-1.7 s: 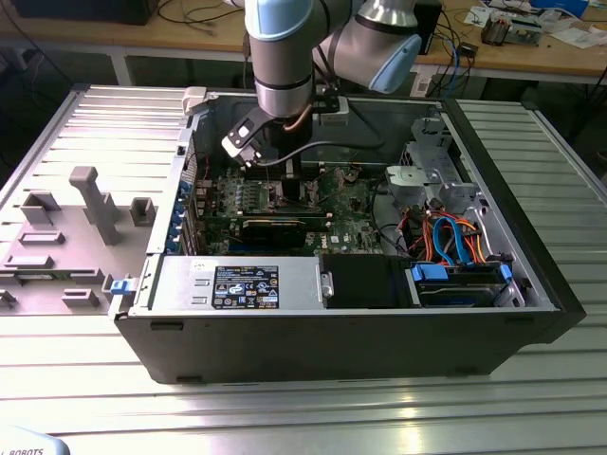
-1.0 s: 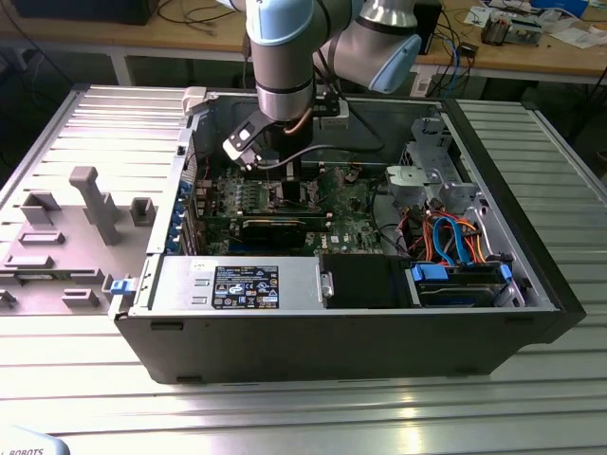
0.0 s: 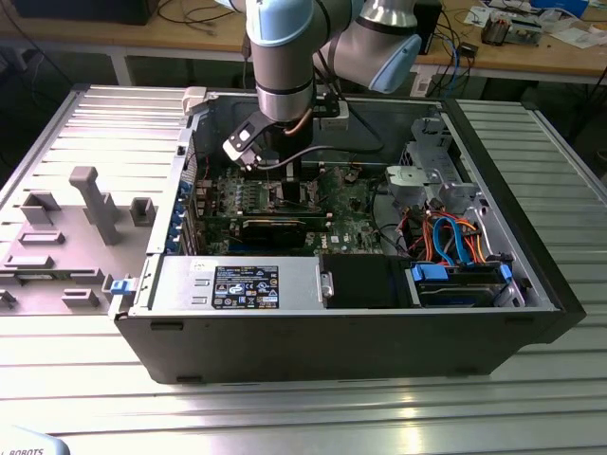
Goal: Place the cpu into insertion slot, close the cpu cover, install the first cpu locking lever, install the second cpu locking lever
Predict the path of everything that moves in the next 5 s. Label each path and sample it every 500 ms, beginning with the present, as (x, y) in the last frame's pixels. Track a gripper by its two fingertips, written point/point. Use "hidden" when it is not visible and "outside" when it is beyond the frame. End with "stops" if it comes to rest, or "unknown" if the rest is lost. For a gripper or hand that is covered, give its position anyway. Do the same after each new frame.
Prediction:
gripper: (293, 205)/(293, 187) (293, 205)/(293, 187) (293, 205)/(293, 188) (293, 206)/(293, 188) (293, 207)/(293, 186) (293, 207)/(293, 186) (293, 202)/(292, 178) (292, 198)/(292, 182) (292, 191)/(292, 190) stops

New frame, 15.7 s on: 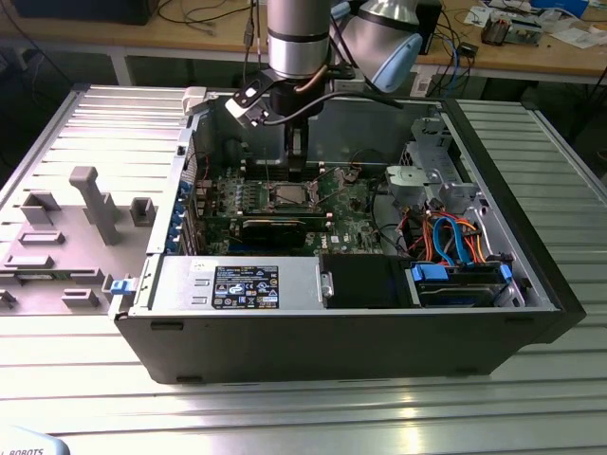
gripper: (295, 180)/(295, 180) (296, 180)/(296, 180) (296, 180)/(296, 180) (296, 179)/(296, 179) (297, 170)/(297, 170) (298, 170)/(298, 170) (298, 170)/(298, 170) (298, 170)/(298, 170) (302, 170)/(302, 170) (305, 170)/(305, 170) (307, 170)/(307, 170)

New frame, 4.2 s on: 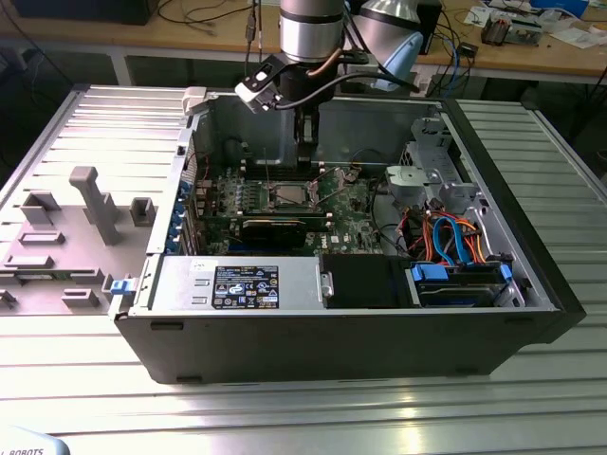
gripper: (304, 170)/(304, 170) (306, 170)/(306, 170) (308, 170)/(308, 170) (312, 170)/(312, 170) (313, 170)/(313, 170) (313, 171)/(313, 170) (314, 171)/(314, 171) (315, 171)/(315, 171) (316, 172)/(316, 171) (319, 172)/(319, 172) (322, 173)/(322, 173)

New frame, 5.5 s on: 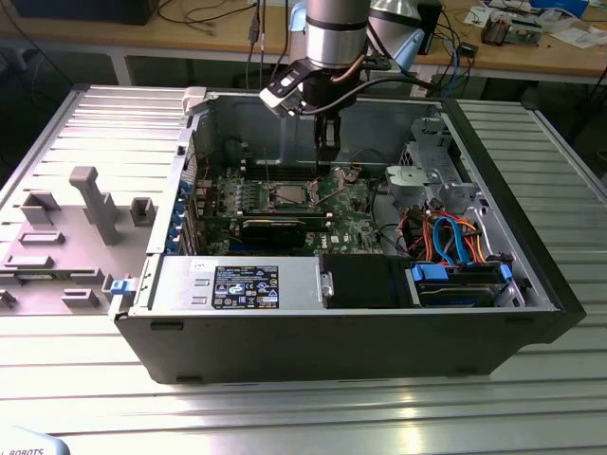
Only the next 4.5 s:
gripper: (322, 173)/(322, 173) (322, 173)/(322, 173) (324, 173)/(324, 173) (326, 174)/(326, 173) (327, 172)/(327, 171) (338, 168)/(338, 168) (345, 169)/(345, 169) (353, 172)/(353, 172) (351, 177)/(351, 176) (349, 177)/(349, 176)

